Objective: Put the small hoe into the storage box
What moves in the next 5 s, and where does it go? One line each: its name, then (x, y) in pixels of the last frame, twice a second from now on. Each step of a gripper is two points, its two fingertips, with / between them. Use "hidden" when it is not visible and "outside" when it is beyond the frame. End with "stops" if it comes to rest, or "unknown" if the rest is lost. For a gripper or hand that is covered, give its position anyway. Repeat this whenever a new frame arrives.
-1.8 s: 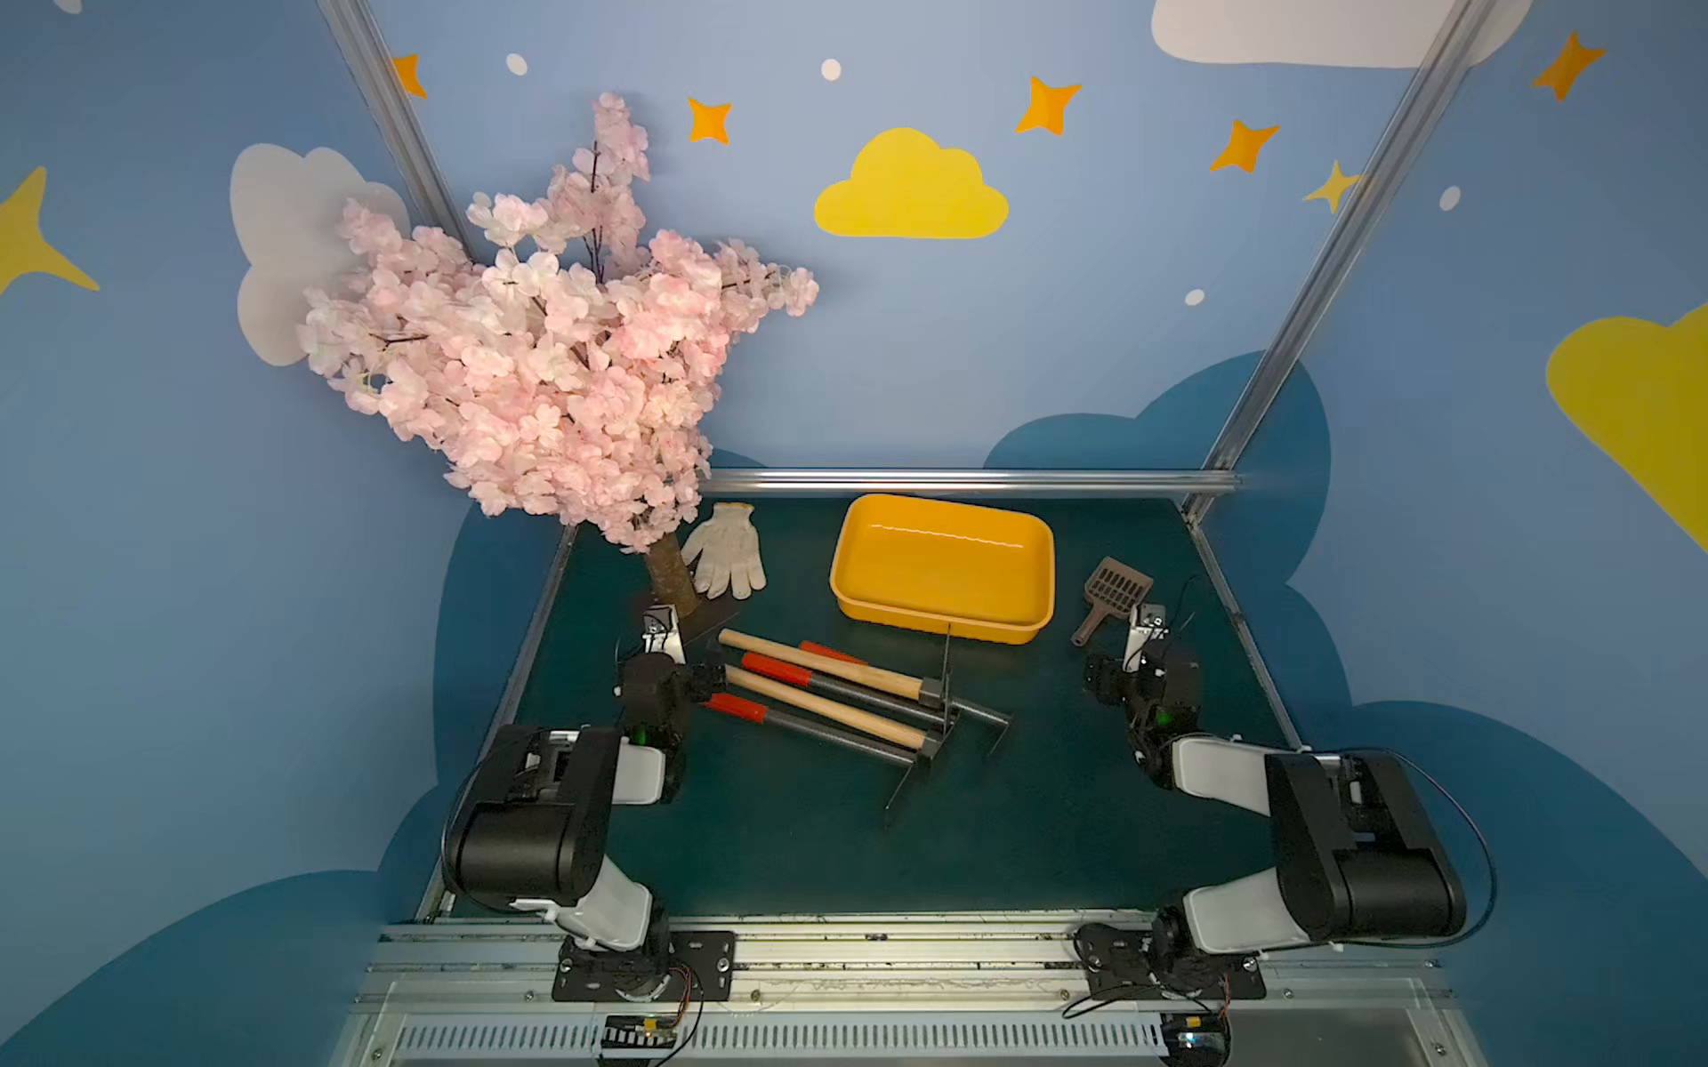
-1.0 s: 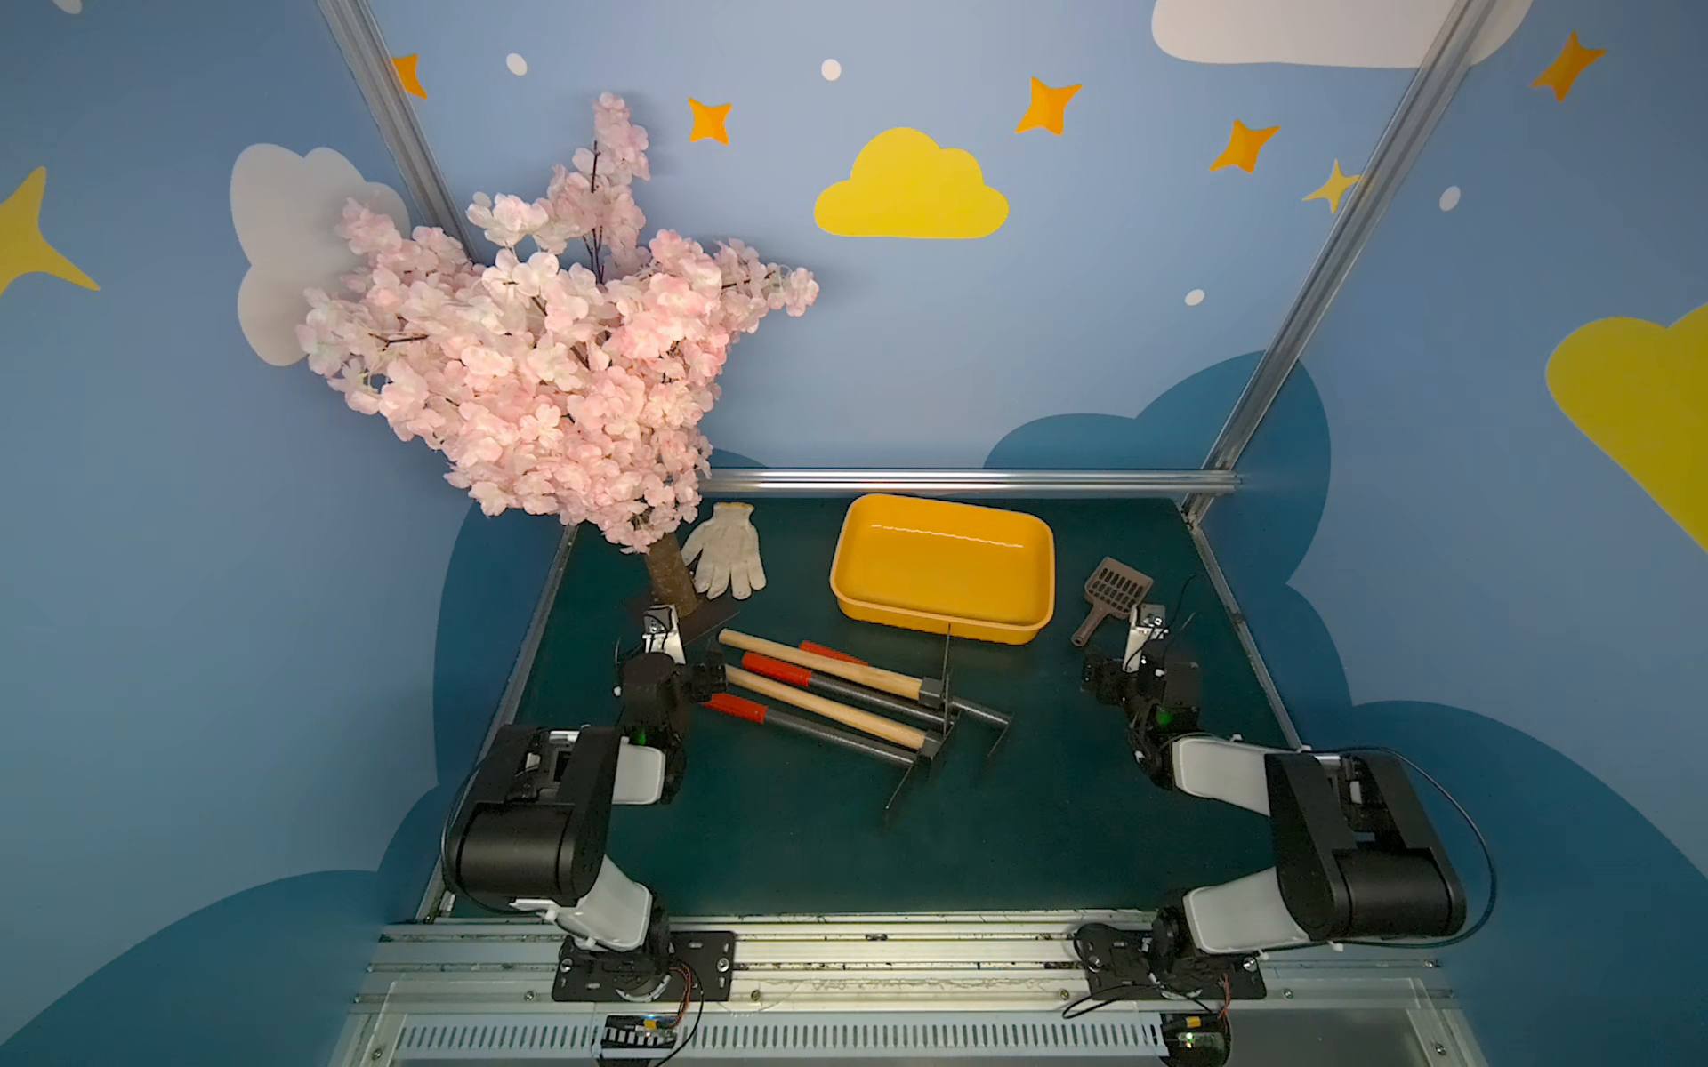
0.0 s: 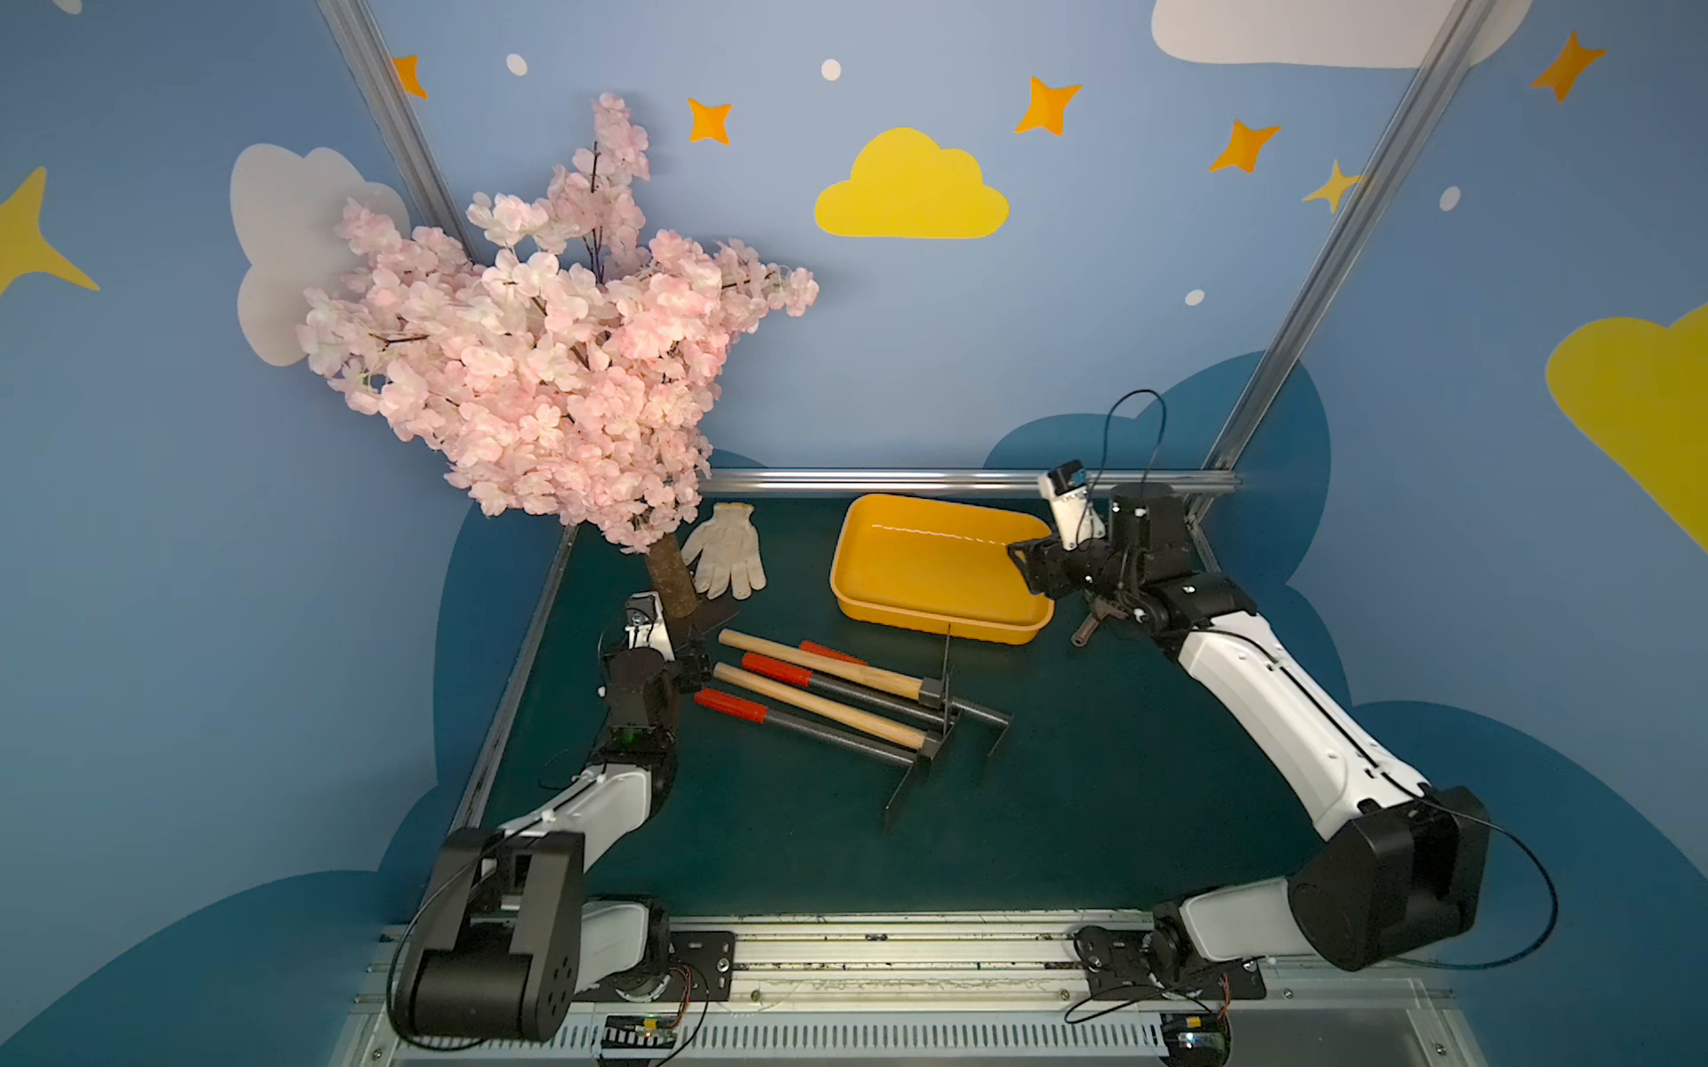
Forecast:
wooden-handled small hoe: (838, 670) (838, 670) (838, 670) (837, 660) (834, 645) (827, 615) (828, 603) (838, 608) stops
left gripper: (710, 659)/(705, 686) (741, 647)/(737, 679) (773, 635)/(770, 673) (778, 627)/(775, 668) (778, 622)/(775, 664) (785, 624)/(780, 664) (800, 626)/(795, 661) (825, 606)/(818, 640) (831, 577)/(827, 606) (823, 558)/(829, 574) (822, 558)/(834, 566)
right gripper: (1022, 579)/(1009, 547) (966, 624)/(964, 598) (911, 669)/(919, 649) (902, 682)/(911, 664) (905, 682)/(913, 666) (907, 662)/(915, 646) (915, 657)/(923, 641) (927, 665)/(935, 649) (931, 670)/(939, 654) (931, 671)/(941, 652) (948, 662)/(953, 634)

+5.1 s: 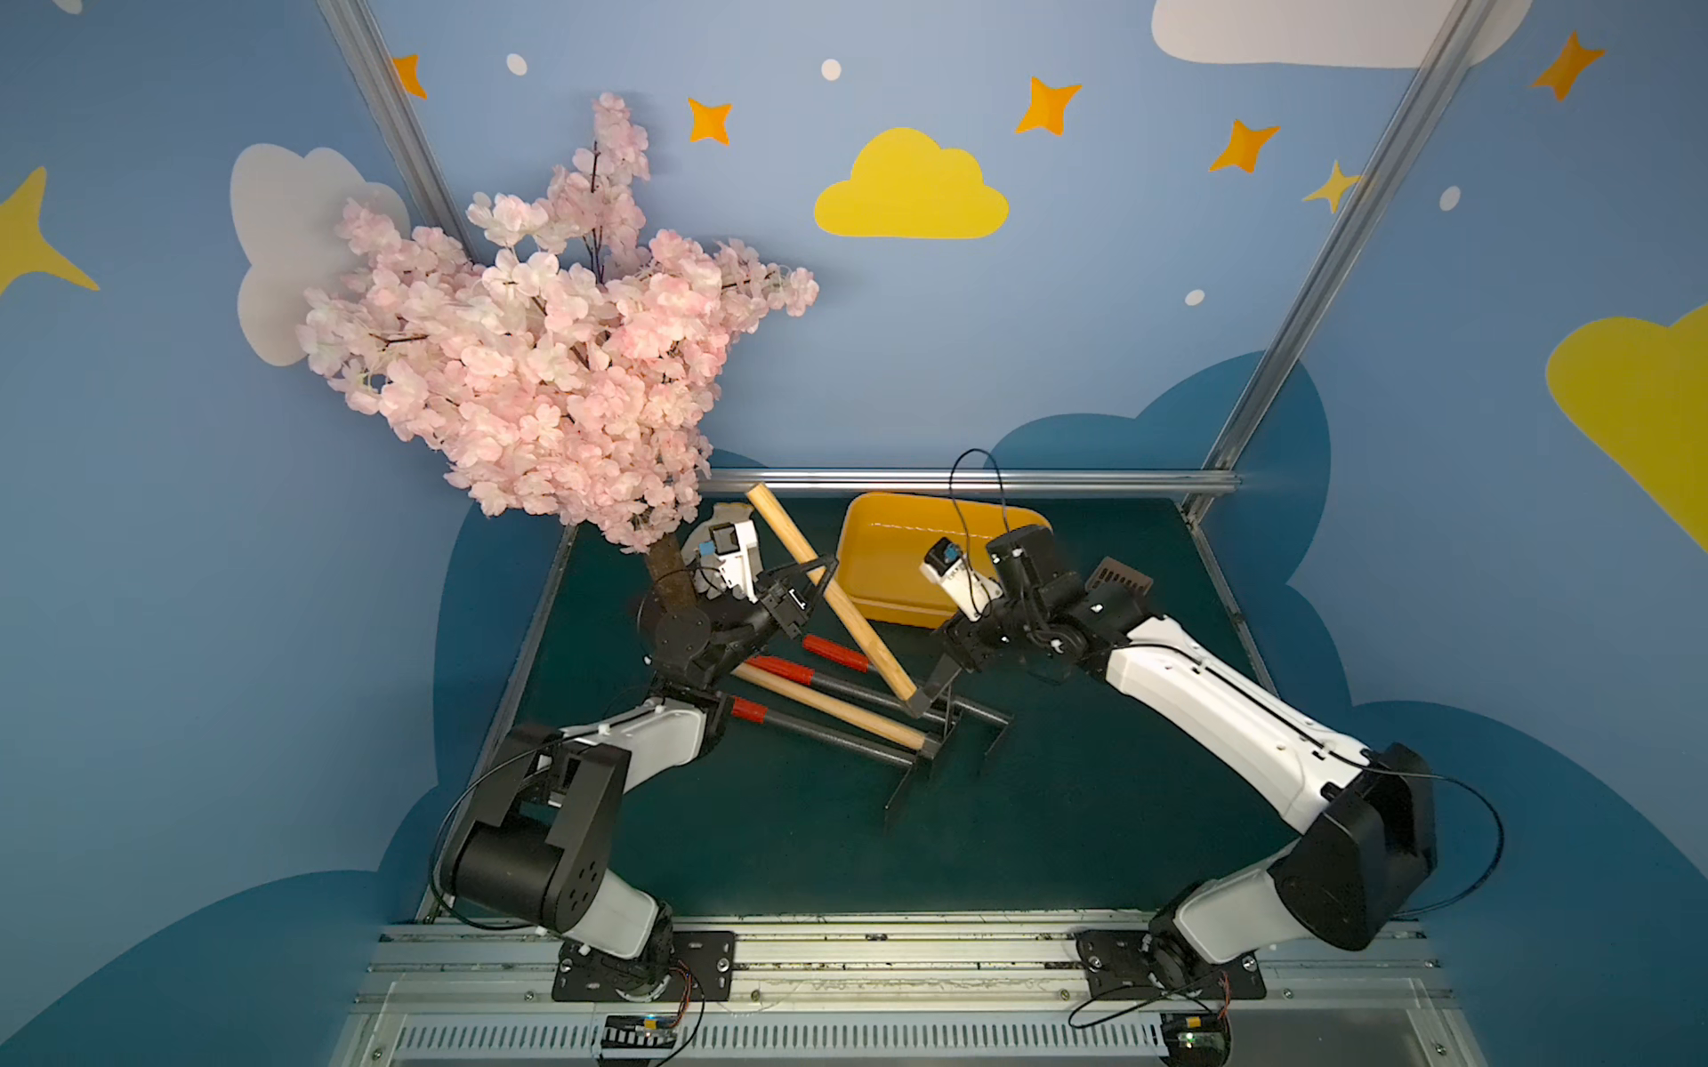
wooden-handled small hoe: (843, 608) (827, 611) (826, 606) (824, 602) (822, 598) (819, 596) (820, 608) (840, 595) (882, 573) (919, 564) (925, 554)
left gripper: (822, 558)/(835, 566) (835, 539)/(830, 558) (832, 536)/(827, 554) (828, 533)/(825, 550) (825, 531)/(822, 547) (819, 525)/(820, 542) (802, 528)/(823, 546) (781, 555)/(813, 567) (772, 577)/(792, 582) (765, 582)/(775, 606) (760, 586)/(768, 617)
right gripper: (953, 659)/(955, 630) (969, 587)/(971, 576) (938, 613)/(940, 601) (906, 638)/(909, 626) (875, 664)/(878, 651) (880, 657)/(883, 647) (898, 644)/(901, 633) (944, 610)/(946, 599) (1002, 579)/(1005, 569) (1042, 569)/(1045, 556) (1042, 574)/(1042, 560)

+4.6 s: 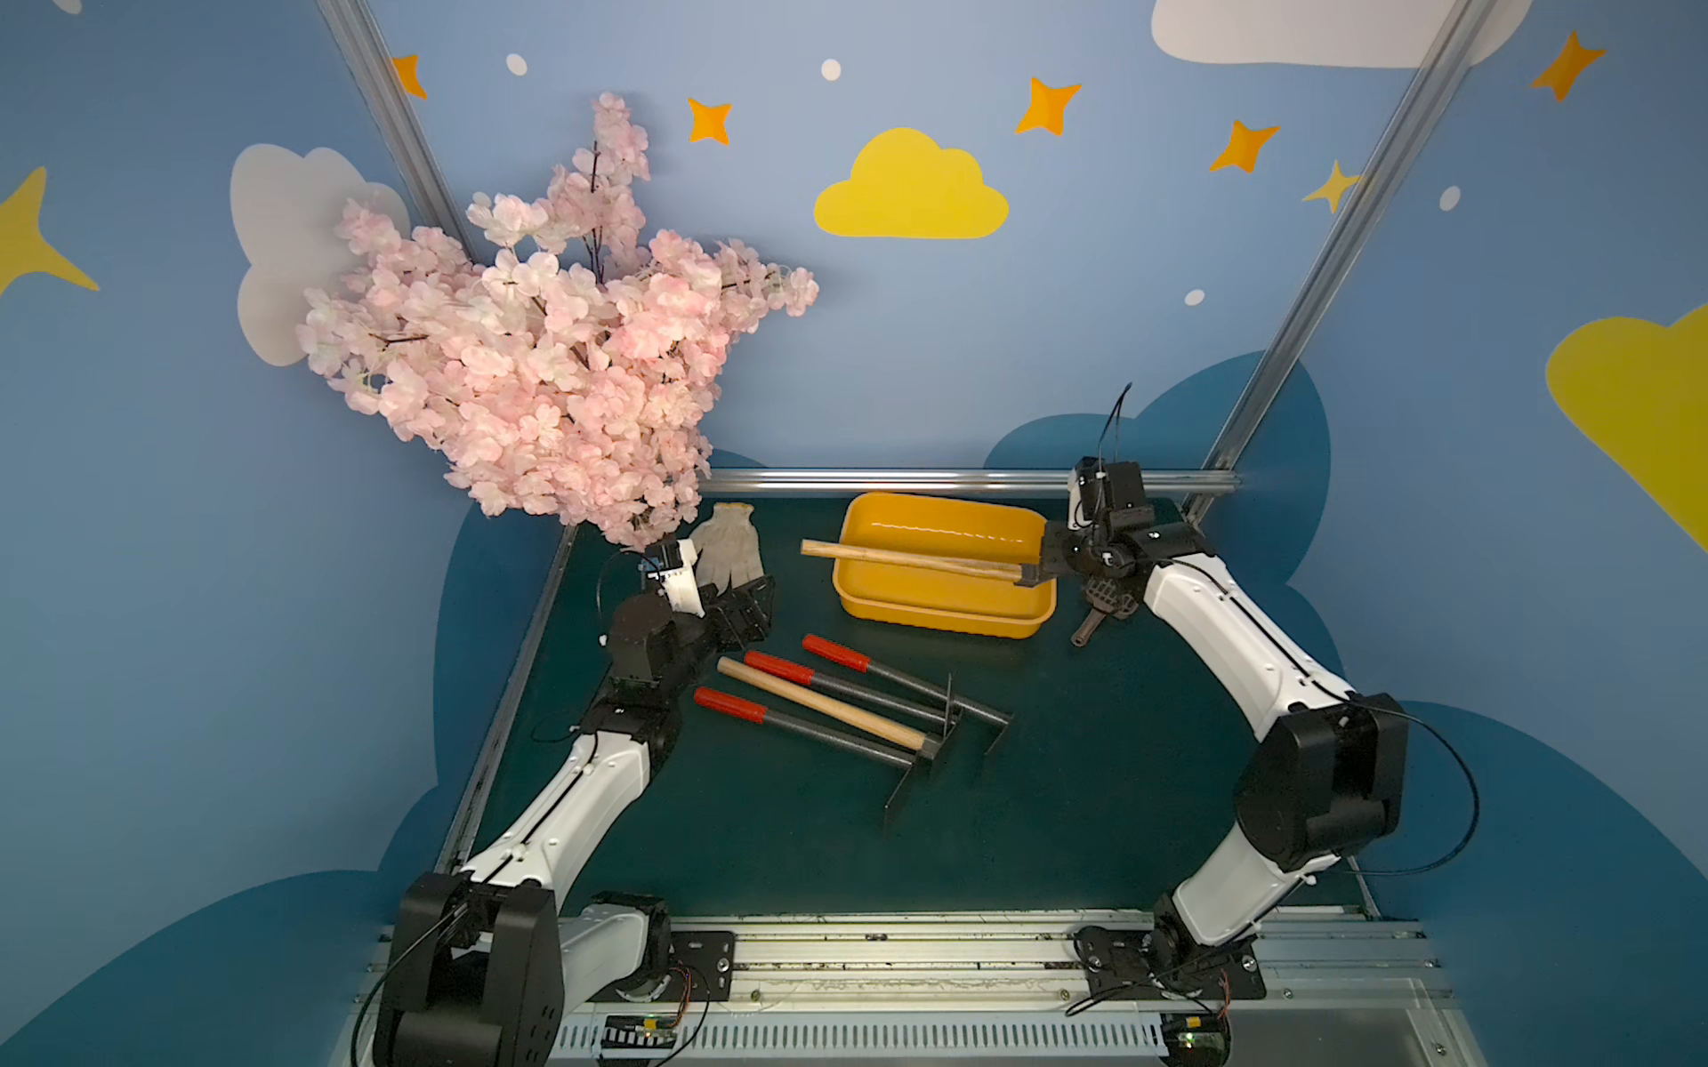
wooden-handled small hoe: (926, 563) (925, 552) (924, 542) stops
left gripper: (763, 582)/(771, 611) (760, 588)/(767, 619) (756, 594)/(762, 627) (753, 600)/(758, 635) (751, 603)/(756, 640) (749, 606)/(754, 644) stops
right gripper: (1049, 568)/(1051, 555) (1040, 575)/(1039, 561) (1031, 582)/(1027, 567) (1022, 590)/(1014, 574) (1024, 588)/(1016, 573) (1026, 586)/(1018, 572) (1028, 584)/(1020, 571) (1030, 603)/(1009, 576) (1030, 622)/(1001, 600) (984, 611)/(964, 585) (944, 610)/(933, 582)

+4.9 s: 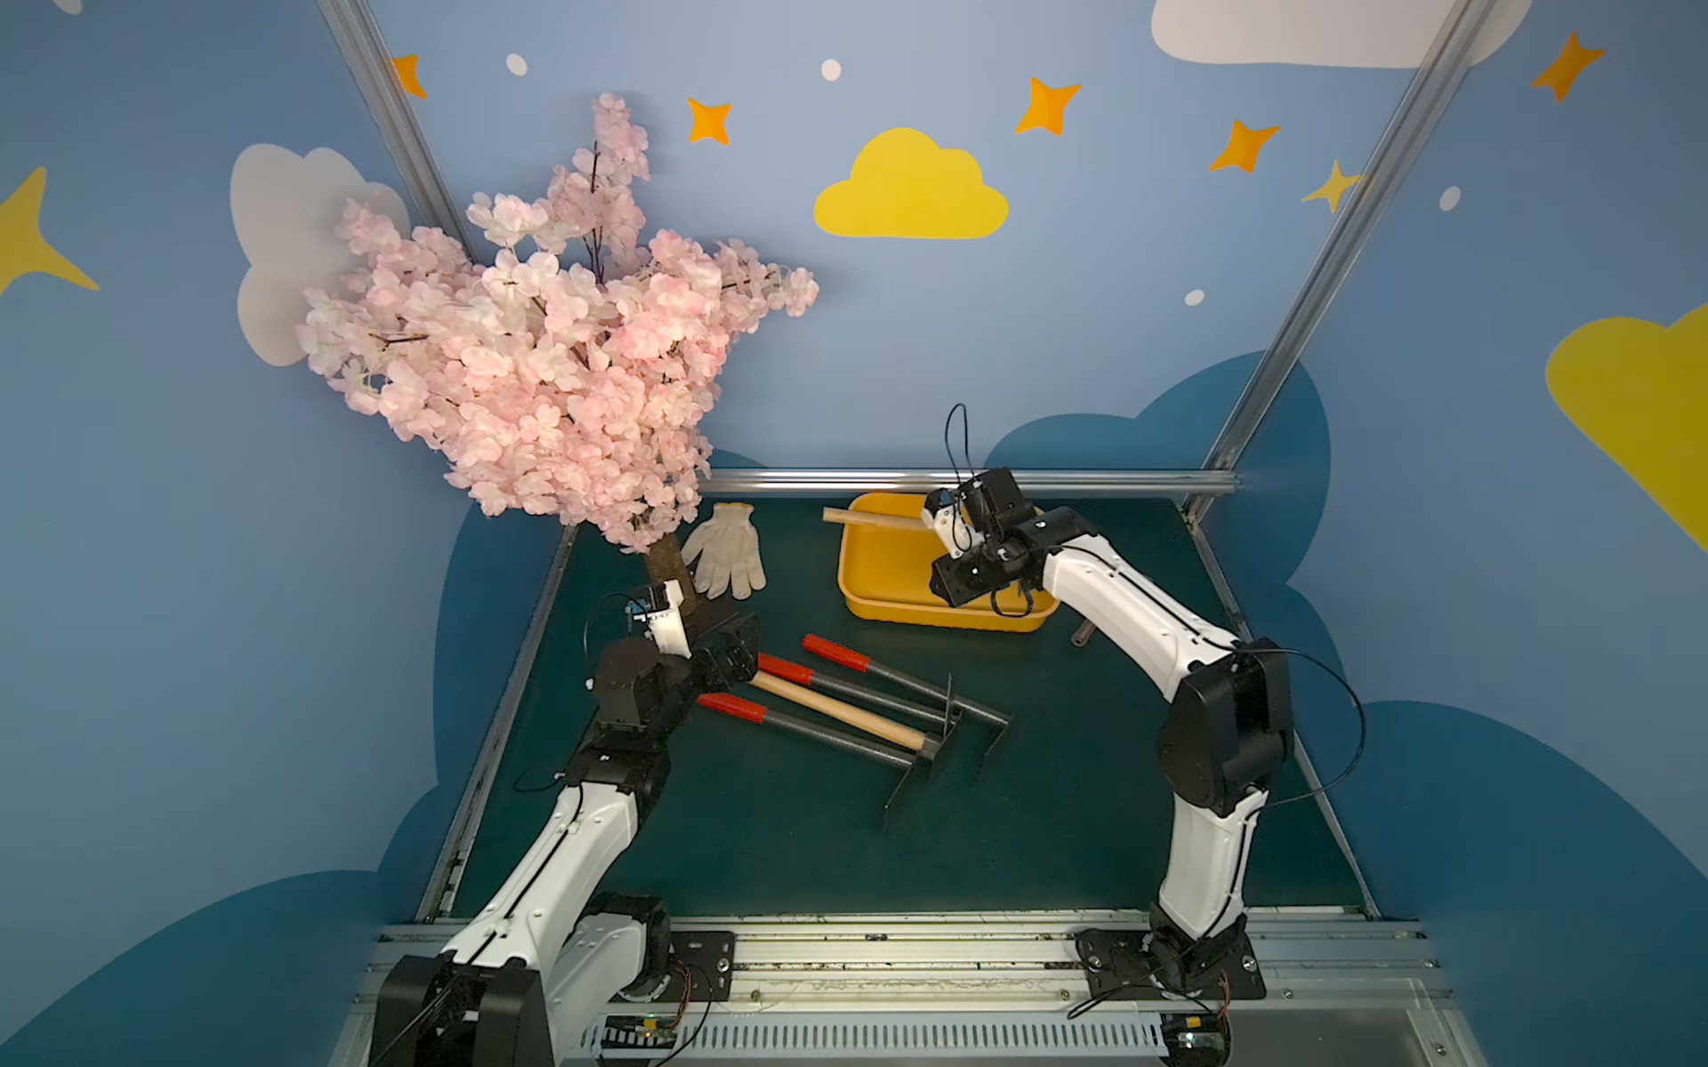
left gripper: (753, 616)/(755, 656) (749, 618)/(753, 658) (746, 621)/(751, 661) (745, 623)/(750, 663) (746, 625)/(750, 665) (751, 630)/(753, 668) (785, 634)/(779, 670) (814, 626)/(806, 661) (822, 614)/(816, 648) (826, 590)/(832, 611) (823, 582)/(831, 596)
right gripper: (947, 603)/(934, 574) (929, 638)/(926, 614) (910, 674)/(918, 654) (904, 686)/(916, 669) (907, 683)/(917, 668) (913, 678)/(921, 664) (922, 668)/(932, 657) (913, 669)/(923, 658) (908, 672)/(919, 661) stops

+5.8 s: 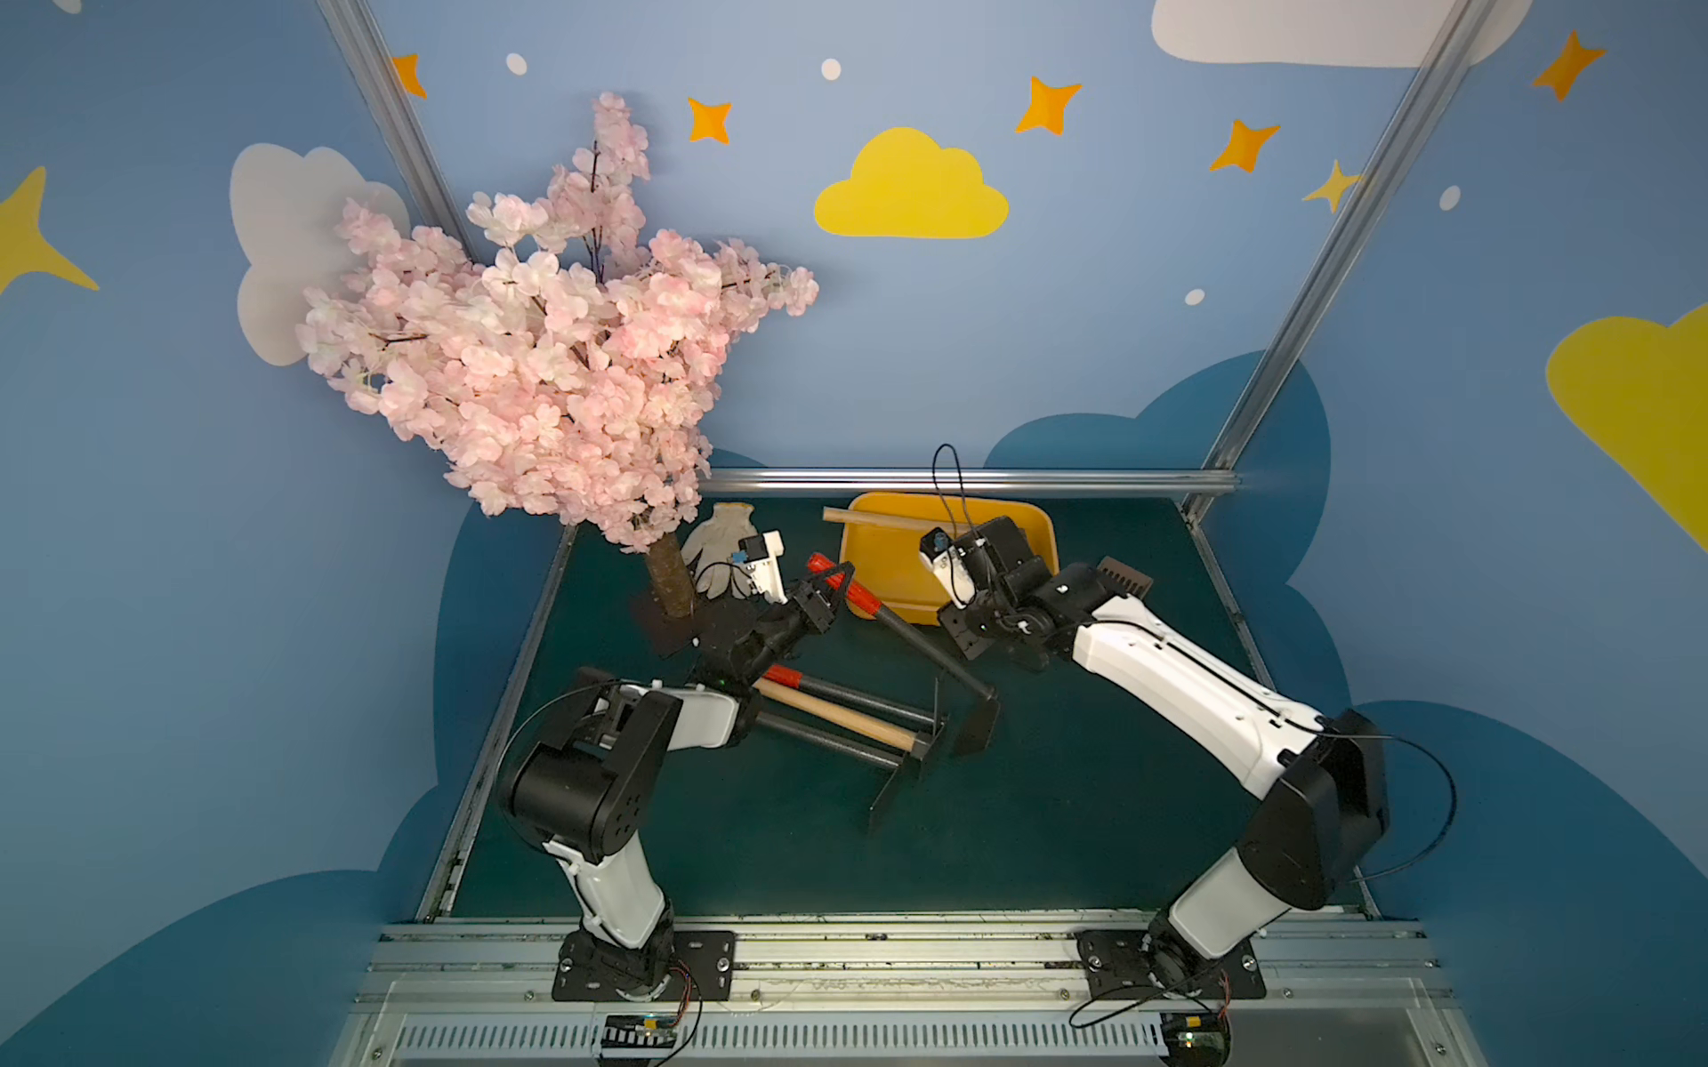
dark metal hoe with red grip: (918, 651) (921, 646) (921, 646) (921, 646) (927, 652) (938, 644) (950, 578) (945, 538) (939, 554) stops
left gripper: (841, 563)/(851, 574) (854, 560)/(865, 568) (854, 560)/(865, 568) (854, 560)/(865, 568) (856, 565)/(866, 575) (858, 564)/(869, 578) (866, 578)/(872, 597) (849, 596)/(847, 627) (815, 607)/(809, 646) (797, 614)/(793, 654) (791, 618)/(788, 658)
right gripper: (961, 656)/(947, 627) (998, 694)/(998, 664) (991, 700)/(994, 678) (985, 707)/(990, 691) (998, 710)/(1002, 696) (1018, 696)/(1021, 682) (1040, 616)/(1042, 600) (1029, 548)/(1031, 532) (1012, 542)/(1015, 528) stops

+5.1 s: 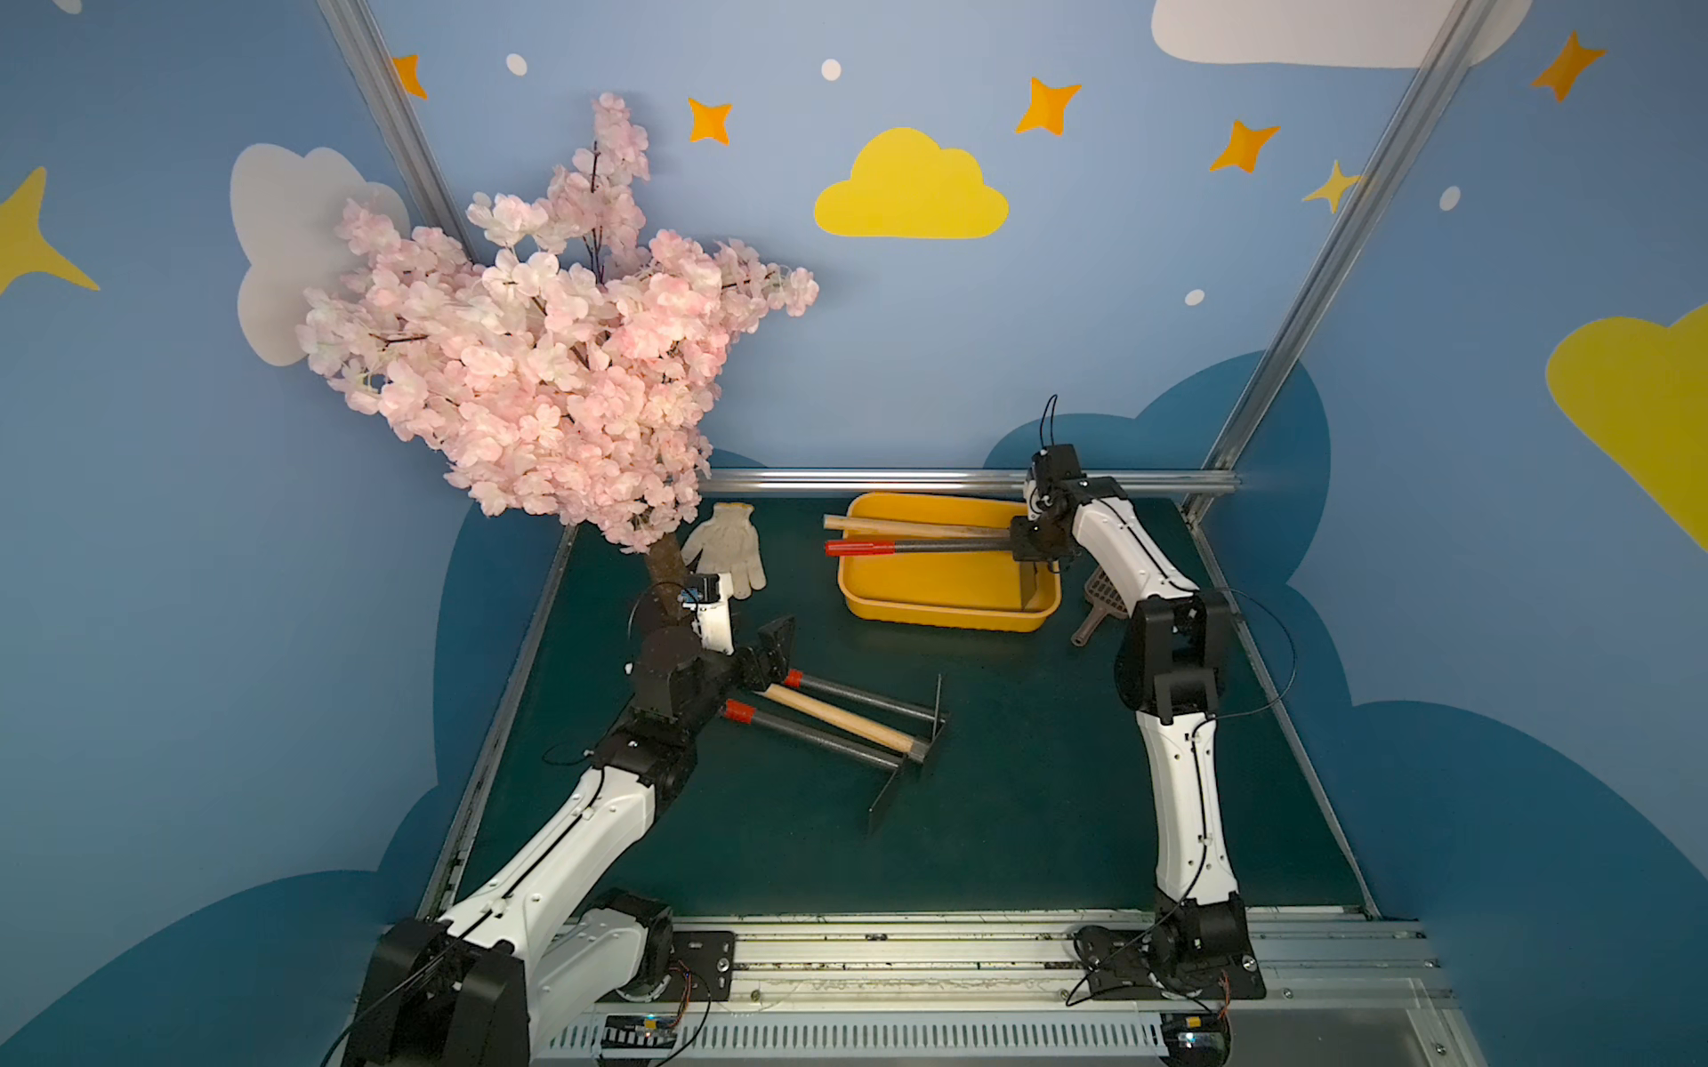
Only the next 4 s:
left gripper: (790, 619)/(787, 659) (788, 620)/(785, 660) (786, 621)/(783, 661) (784, 622)/(782, 662) (783, 627)/(780, 667) (778, 631)/(776, 671) (769, 635)/(765, 675) stops
right gripper: (1014, 552)/(1017, 539) (1013, 553)/(1016, 539) (1012, 554)/(1015, 539) (1013, 553)/(1015, 536) (1019, 544)/(1018, 523) (1019, 526)/(1014, 501) (941, 609)/(934, 583) (878, 687)/(880, 665) (873, 707)/(886, 688)

